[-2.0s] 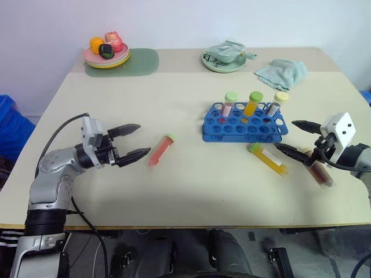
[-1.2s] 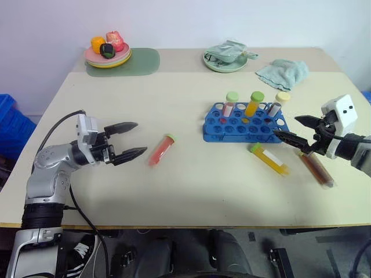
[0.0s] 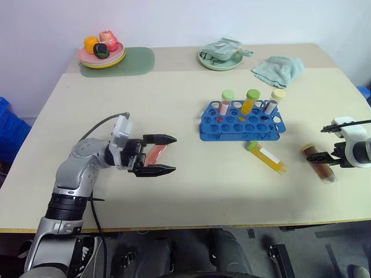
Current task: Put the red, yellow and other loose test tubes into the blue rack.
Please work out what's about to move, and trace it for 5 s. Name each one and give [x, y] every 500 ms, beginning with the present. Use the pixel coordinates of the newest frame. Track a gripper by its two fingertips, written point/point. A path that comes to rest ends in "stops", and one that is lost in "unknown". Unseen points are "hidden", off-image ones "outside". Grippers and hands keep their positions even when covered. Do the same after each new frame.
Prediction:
brown test tube with cream cap: [318, 164] [322, 162] [317, 163] [318, 163] [307, 141] [294, 112] [288, 111] [282, 110] [282, 110] [278, 113] [278, 121]
left gripper: [177, 140]/[176, 168] [176, 139]/[175, 167] [176, 138]/[176, 166] [177, 137]/[177, 166] [173, 133]/[175, 160] [169, 123]/[173, 149] [168, 124]/[172, 149] stops
right gripper: [322, 151]/[306, 159] [318, 151]/[302, 160] [314, 154]/[305, 158] [314, 155]/[304, 159] [303, 131]/[295, 135] [305, 104]/[289, 102] [299, 103]/[283, 101] [292, 103]/[278, 100] [292, 103]/[277, 101] [288, 105]/[272, 104] [300, 94]/[270, 96]

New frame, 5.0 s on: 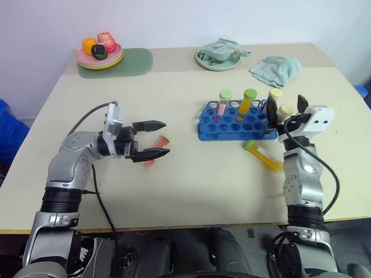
yellow test tube with green cap: [264, 156] [266, 156] [268, 157] [270, 158] [270, 158] [269, 158] [263, 153] [257, 122] [269, 98] [259, 103] [249, 108]
left gripper: [166, 125]/[170, 150] [167, 129]/[171, 154] [168, 132]/[171, 158] [170, 134]/[174, 162] [170, 137]/[175, 164] [170, 136]/[175, 164] [170, 135]/[175, 162] [170, 133]/[174, 160] [169, 129]/[173, 156] stops
right gripper: [300, 94]/[270, 96] [299, 103]/[272, 108] [284, 127]/[263, 136] [271, 147]/[255, 160] [276, 152]/[259, 164] [272, 153]/[259, 162] [265, 149]/[256, 156] [261, 118]/[249, 122] [278, 95]/[262, 92] [268, 98]/[252, 97] [258, 101]/[242, 102]

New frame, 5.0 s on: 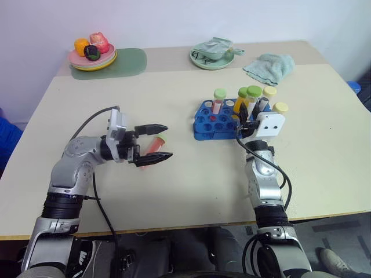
brown test tube with cream cap: [272, 119] [272, 119] [272, 119] [272, 119] [272, 119] [272, 119] [272, 119] [272, 119] [273, 119] [278, 121] [281, 121]
yellow test tube with green cap: [249, 108] [249, 108] [248, 109] [244, 108] [244, 108] [247, 116] [246, 120] [247, 120] [249, 120] [252, 121] [255, 121]
left gripper: [168, 128]/[173, 154] [168, 128]/[173, 154] [168, 128]/[172, 154] [168, 127]/[172, 153] [168, 127]/[172, 153] [168, 127]/[172, 153] [168, 127]/[172, 153] [168, 129]/[172, 155] [166, 127]/[172, 152] [153, 124]/[166, 143] [150, 130]/[166, 141]
right gripper: [258, 101]/[242, 102] [258, 102]/[243, 102] [256, 104]/[242, 104] [254, 104]/[237, 107] [263, 101]/[233, 111] [257, 108]/[241, 107] [260, 105]/[237, 108] [282, 99]/[249, 105] [281, 94]/[250, 106] [249, 107]/[234, 135] [242, 126]/[233, 156]

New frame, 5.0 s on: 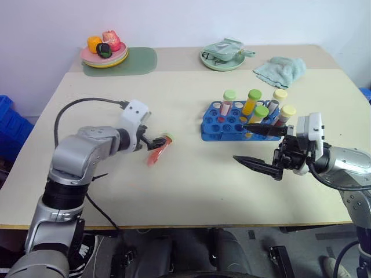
red test tube with light green cap: [159, 149] [159, 149] [159, 149] [161, 150] [162, 151] [161, 147] [188, 129] [202, 96] [208, 104] [212, 119] [210, 122]
left gripper: [150, 130]/[166, 141] [163, 138]/[179, 149] [157, 138]/[172, 150] [156, 141]/[168, 150] [157, 147]/[166, 153] [156, 145]/[165, 151] [184, 128]/[193, 136] [198, 95]/[210, 103] [203, 102]/[216, 111] [207, 117]/[219, 127] [205, 120]/[219, 129]
right gripper: [242, 126]/[233, 156] [236, 131]/[227, 160] [235, 127]/[224, 157] [232, 128]/[220, 157] [230, 128]/[218, 157] [231, 127]/[219, 155] [238, 120]/[220, 144] [263, 119]/[241, 140] [256, 107]/[233, 130] [248, 91]/[222, 114] [241, 90]/[214, 115]

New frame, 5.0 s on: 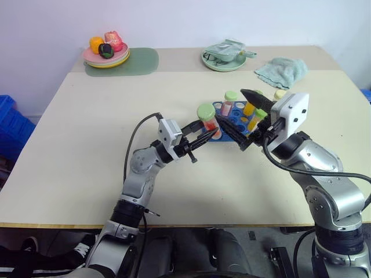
red test tube with light green cap: [210, 122] [211, 107] [227, 109] [233, 113] [236, 113] [235, 115] [237, 116] [239, 118] [238, 118] [237, 118] [236, 121]
left gripper: [205, 120]/[219, 129] [207, 106]/[217, 114] [222, 107]/[232, 117] [228, 111]/[238, 120] [230, 112]/[240, 121] [230, 112]/[240, 121] [232, 114]/[242, 123] [234, 115]/[243, 125] [234, 115]/[242, 125] [232, 115]/[241, 125] [231, 115]/[243, 127]
right gripper: [241, 90]/[214, 115] [269, 108]/[246, 130] [268, 116]/[245, 139] [270, 127]/[248, 149] [272, 135]/[250, 156] [273, 137]/[250, 158] [273, 134]/[249, 155] [273, 131]/[249, 152] [273, 130]/[249, 151] [273, 129]/[249, 150] [271, 127]/[246, 149]

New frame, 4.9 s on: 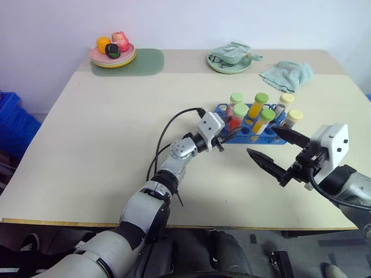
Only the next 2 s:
left gripper: [231, 116]/[242, 127] [230, 108]/[248, 130] [187, 117]/[198, 139] [143, 126]/[149, 149] [108, 133]/[110, 156]
right gripper: [271, 127]/[246, 149] [271, 126]/[246, 148] [276, 129]/[253, 150] [281, 131]/[261, 152] [286, 133]/[267, 153]

